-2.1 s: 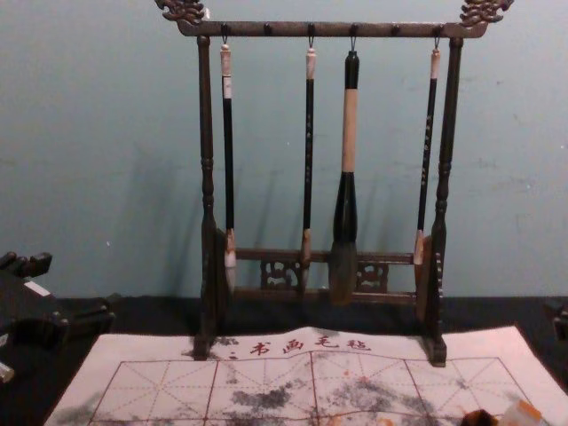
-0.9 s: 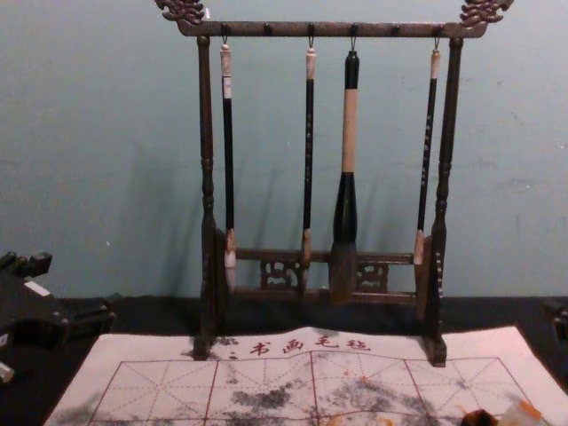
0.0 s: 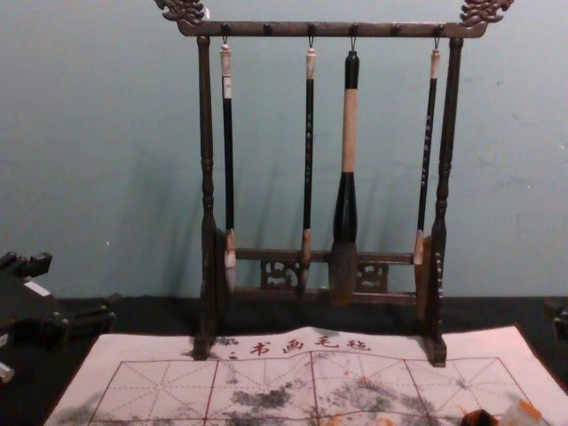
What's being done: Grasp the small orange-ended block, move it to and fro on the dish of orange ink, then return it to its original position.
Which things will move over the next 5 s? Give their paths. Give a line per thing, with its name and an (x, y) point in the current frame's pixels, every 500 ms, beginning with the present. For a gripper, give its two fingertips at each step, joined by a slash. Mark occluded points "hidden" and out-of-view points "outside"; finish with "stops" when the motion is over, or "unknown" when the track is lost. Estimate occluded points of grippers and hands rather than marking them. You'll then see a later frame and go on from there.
robot's right gripper: (553, 305)/outside (557, 290)/outside outside (543, 393)/outside outside/(566, 391) outside/(557, 389) outside/(550, 385) outside/(550, 386) outside/(550, 386) outside/(543, 391) (522, 415)/(535, 402)

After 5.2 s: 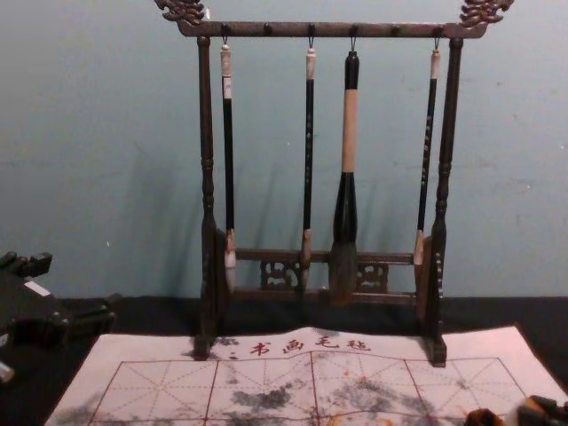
orange-ended block: (519, 419) (519, 419) (517, 417) (511, 403) (517, 362) (496, 336) (433, 334) (381, 376) (360, 412) (350, 422) (338, 423)
robot's right gripper: (528, 413)/(534, 406) (529, 412)/(534, 406) (527, 412)/(533, 405) (525, 393)/(531, 386) (549, 347)/(554, 340) (522, 311)/(527, 304) (450, 310)/(454, 303) (384, 352)/(388, 343) (364, 397)/(366, 386) (352, 420)/(353, 409) outside/(338, 416)

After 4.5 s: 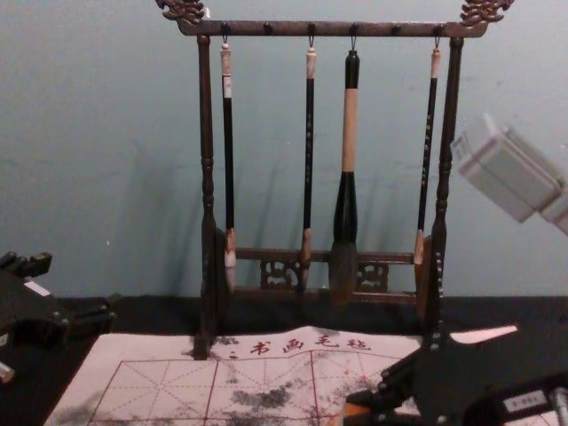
orange-ended block: (350, 422) (338, 423) (331, 422) (343, 413) (343, 417) (343, 422) (351, 415) (380, 419) (359, 422) (351, 418) (356, 417)
robot's right gripper: (352, 420)/(353, 409) outside/(338, 416) (333, 419)/(334, 408) (349, 403)/(351, 393) outside/(366, 416) outside/(348, 418) (358, 407)/(359, 396) (382, 415)/(382, 404) outside/(360, 417) (347, 417)/(347, 406) (369, 405)/(369, 394)

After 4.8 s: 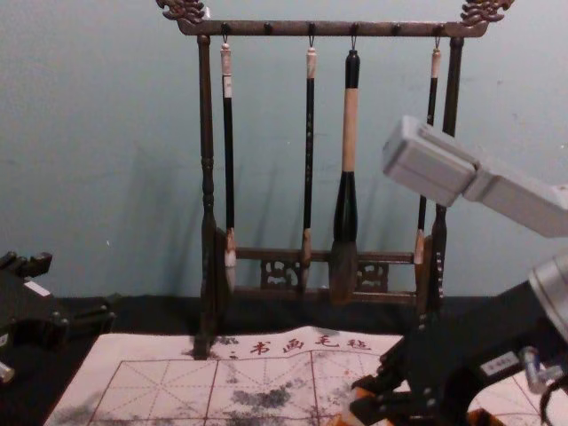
orange-ended block: (351, 414) (362, 420) (369, 423) (363, 419) (374, 410) (417, 375) (472, 366) (518, 381) (517, 391) (516, 402) (513, 412)
robot's right gripper: (357, 406)/(358, 396) (381, 416)/(381, 405) outside/(364, 419) (365, 414)/(366, 403) (379, 402)/(379, 391) (421, 356)/(422, 346) (511, 333)/(512, 324) (537, 360)/(538, 350) (542, 377)/(543, 367) (531, 388)/(532, 378) (520, 403)/(521, 394)

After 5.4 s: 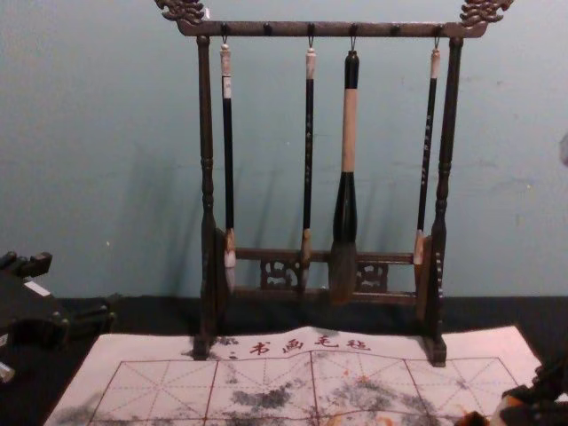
robot's right gripper: (509, 414)/(510, 404) (509, 419)/(509, 409) (508, 413)/(509, 403) (509, 412)/(510, 403) (504, 422)/(507, 395) outside/(508, 380) outside/(510, 374) (512, 320)/(547, 261) outside outside outside

